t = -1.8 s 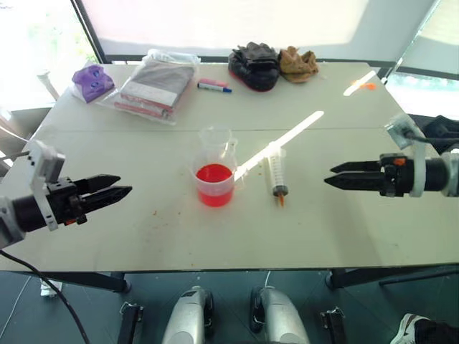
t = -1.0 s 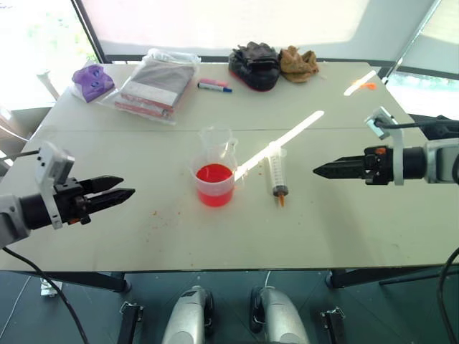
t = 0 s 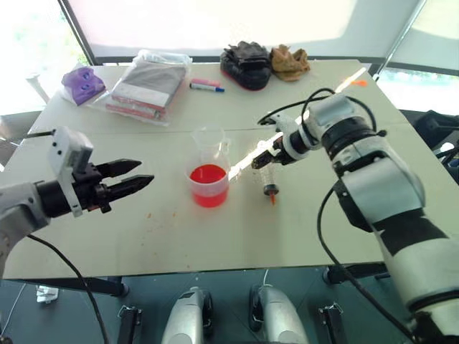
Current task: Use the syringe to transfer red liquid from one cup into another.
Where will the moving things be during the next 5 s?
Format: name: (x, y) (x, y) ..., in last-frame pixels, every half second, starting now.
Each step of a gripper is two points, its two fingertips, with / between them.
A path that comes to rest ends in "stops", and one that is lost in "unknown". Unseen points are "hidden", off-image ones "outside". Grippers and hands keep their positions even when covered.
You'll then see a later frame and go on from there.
clear plastic syringe with orange tip: (268, 171) (275, 172) (273, 153) (237, 130) (201, 107) (196, 131) (200, 138) (202, 141) (204, 142) (205, 138) (205, 131)
left gripper: (154, 176)/(142, 163) (146, 178)/(131, 166) (134, 158)/(118, 146) (141, 116)/(127, 101) (147, 74)/(136, 56) (168, 96)/(161, 78) (184, 104)/(178, 86) (198, 105)/(193, 86) (206, 105)/(200, 87) (208, 95)/(201, 77) (208, 77)/(201, 61)
right gripper: (252, 166)/(255, 159) (255, 166)/(261, 156) (256, 142)/(261, 134) (219, 118)/(233, 110) (181, 93)/(206, 85) (179, 121)/(202, 112) (183, 128)/(205, 119) (185, 130)/(207, 122) (187, 132)/(210, 123) (189, 131)/(212, 122) (190, 127)/(213, 118)

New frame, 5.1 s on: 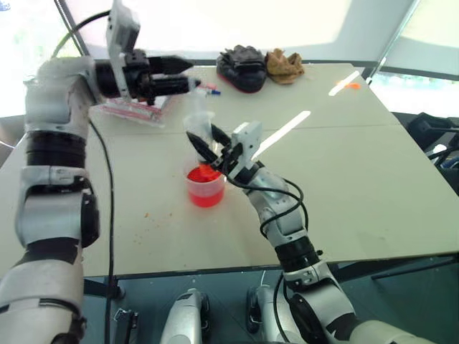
clear plastic syringe with orange tip: (202, 135) (186, 110) (197, 85) (205, 77) (202, 76) (196, 79) (192, 83) (189, 88) (191, 94) (192, 99) (193, 103)
left gripper: (201, 82)/(194, 64) (153, 124)/(148, 106) (155, 106)/(145, 92) (157, 71)/(141, 59) (179, 47)/(164, 32) (181, 40)/(167, 22) (177, 36)/(163, 18) (175, 30)/(161, 11) (179, 43)/(168, 22) (183, 55)/(175, 33) (186, 64)/(180, 41)
right gripper: (186, 132)/(209, 123) (169, 109)/(196, 100) (182, 82)/(207, 76) (191, 74)/(213, 69) (187, 73)/(210, 68) (181, 75)/(203, 70) (178, 80)/(199, 74) (176, 86)/(197, 79) (177, 90)/(198, 84) (178, 95)/(198, 88) (179, 98)/(199, 90)

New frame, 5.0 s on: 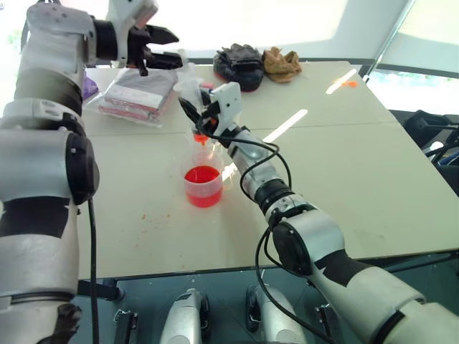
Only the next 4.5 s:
clear plastic syringe with orange tip: (193, 102) (193, 105) (195, 106) (197, 99) (199, 91) (207, 75) (226, 46) (289, 24) (292, 95) (296, 166)
left gripper: (186, 63)/(179, 40) (192, 75)/(189, 53) (194, 80)/(191, 57) (193, 72)/(189, 50) (193, 65)/(187, 43) (179, 67)/(170, 48) (161, 86)/(151, 74) (150, 115)/(139, 106) (166, 139)/(154, 130) (182, 164)/(170, 154)
right gripper: (179, 97)/(199, 90) (178, 100)/(199, 92) (181, 99)/(202, 92) (182, 92)/(204, 85) (183, 85)/(206, 78) (195, 64)/(217, 58) (220, 24)/(241, 22) outside outside (276, 166)/(282, 159)

